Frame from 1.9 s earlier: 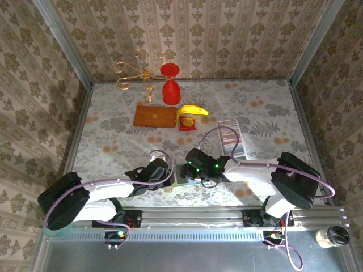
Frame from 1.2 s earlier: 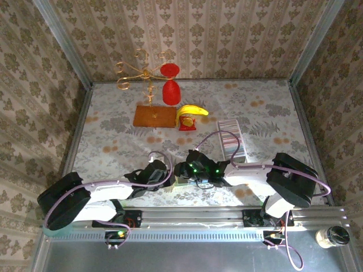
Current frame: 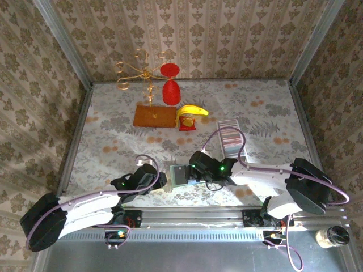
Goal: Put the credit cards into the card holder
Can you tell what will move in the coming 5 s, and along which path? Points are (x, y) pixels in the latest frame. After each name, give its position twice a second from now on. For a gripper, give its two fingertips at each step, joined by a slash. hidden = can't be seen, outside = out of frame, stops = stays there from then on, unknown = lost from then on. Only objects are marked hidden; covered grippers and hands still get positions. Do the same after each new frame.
robot's left gripper: (160, 178)/(166, 176) (162, 177)/(165, 176) (168, 174)/(168, 174) (174, 172)/(174, 172) (176, 173)/(176, 173) (172, 175)/(173, 175) (161, 170)/(165, 168) (163, 160)/(171, 158) (166, 158)/(174, 157) stops
robot's right gripper: (189, 174)/(200, 175) (190, 177)/(201, 178) (183, 175)/(194, 176) (179, 174)/(189, 177) (176, 170)/(184, 174) (166, 164)/(174, 166) (192, 151)/(201, 140) (234, 165)/(233, 152) (235, 160)/(231, 147) (235, 162)/(230, 147) (235, 160)/(232, 150)

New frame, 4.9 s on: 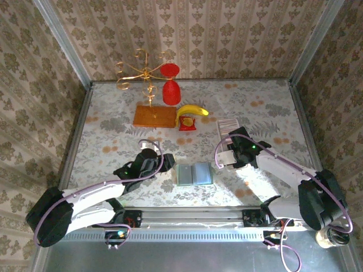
robot's left gripper: (166, 158)/(173, 156) (166, 157)/(173, 156) (166, 157)/(173, 156) (167, 158)/(173, 156) (166, 158)/(172, 157) (166, 159)/(172, 158) (166, 159)/(172, 158) (167, 160)/(172, 158) (168, 161)/(173, 160) (169, 162)/(174, 161) (173, 161)/(175, 161)
robot's right gripper: (235, 160)/(232, 149) (235, 159)/(233, 153) (235, 157)/(233, 151) (236, 163)/(232, 147) (235, 161)/(230, 144) (235, 157)/(233, 149) (235, 156)/(234, 153) (235, 155)/(235, 153) (236, 155)/(236, 153) (237, 161)/(237, 161) (230, 151)/(230, 151)

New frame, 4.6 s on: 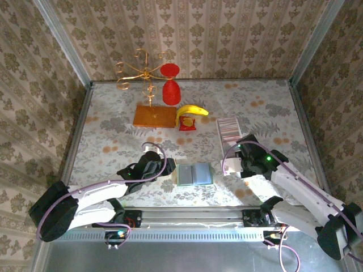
robot's left gripper: (169, 162)/(174, 161) (172, 161)/(174, 160) (173, 165)/(173, 165) (176, 172)/(177, 172) (179, 173)/(179, 173) stops
robot's right gripper: (237, 164)/(237, 164) (226, 148)/(226, 148) (203, 167)/(203, 167) (202, 169)/(202, 169) (200, 170)/(200, 170) (198, 168)/(198, 168) (201, 170)/(201, 170) (201, 168)/(201, 168) (202, 170)/(202, 170) (200, 170)/(200, 170) (200, 173)/(200, 173)

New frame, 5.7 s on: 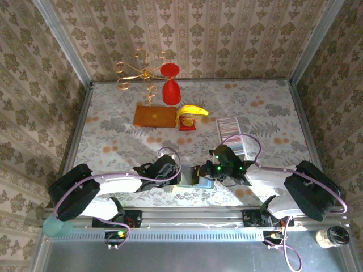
black credit card: (195, 175) (192, 175) (189, 175) (187, 176) (185, 176) (185, 176) (185, 176) (185, 177) (185, 177) hidden hidden
robot's left gripper: (180, 176)/(180, 176) (180, 176)/(180, 176) (180, 176)/(180, 176) (179, 176)/(179, 176) (178, 177)/(178, 177) (178, 178)/(178, 178) (178, 178)/(178, 178) (178, 178)/(178, 178) (178, 178)/(178, 178) (175, 180)/(175, 180) (170, 180)/(171, 180)
robot's right gripper: (199, 174)/(199, 174) (197, 175)/(201, 176) (198, 176)/(200, 177) (192, 177)/(194, 177) (192, 174)/(198, 175) (201, 180)/(207, 181) (199, 183)/(207, 184) (191, 180)/(198, 181) (186, 178)/(193, 180) (180, 176)/(186, 178) (175, 174)/(180, 176)

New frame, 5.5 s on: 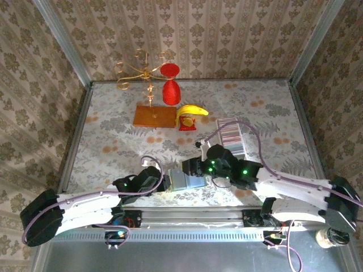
green card holder with clear sleeves: (187, 178) (188, 178) (188, 178) (188, 178) (188, 178) (189, 178) (190, 177) (198, 179) stops
robot's left gripper: (165, 179)/(169, 179) (164, 179)/(170, 177) (166, 178)/(172, 177) (167, 177)/(173, 176) (168, 177)/(174, 176) (170, 176)/(175, 175) (173, 174)/(178, 174) (180, 175)/(184, 174) (178, 174)/(182, 174) (174, 174)/(178, 173) (171, 174)/(175, 174)
robot's right gripper: (182, 165)/(188, 163) (219, 165)/(223, 153) (237, 171)/(236, 159) (235, 162)/(233, 150) (234, 161)/(232, 146) (234, 159)/(232, 148) (234, 156)/(233, 151) (235, 155)/(235, 152) (236, 155)/(236, 154) (234, 154)/(234, 154) (223, 156)/(223, 156)

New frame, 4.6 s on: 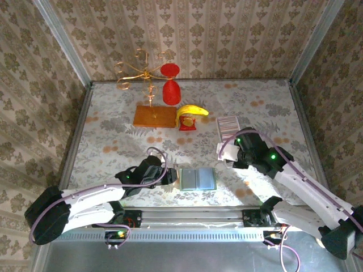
black credit card: hidden (218, 168) (203, 175) (201, 176) (201, 176) (200, 176) (199, 176) (197, 178) (195, 180) stops
robot's left gripper: (173, 174)/(177, 173) (171, 175)/(175, 175) (177, 175)/(179, 175) (182, 176)/(182, 176) (182, 177)/(182, 177) (182, 177)/(183, 177) (183, 179)/(183, 179) stops
robot's right gripper: (231, 152)/(231, 152) (219, 167)/(219, 167) (205, 174)/(205, 174) (204, 175)/(204, 175) (203, 175)/(203, 175) (202, 175)/(202, 175) (201, 174)/(201, 174) (199, 177)/(199, 177) (198, 179)/(198, 179) (196, 179)/(197, 179) (196, 180)/(200, 181)

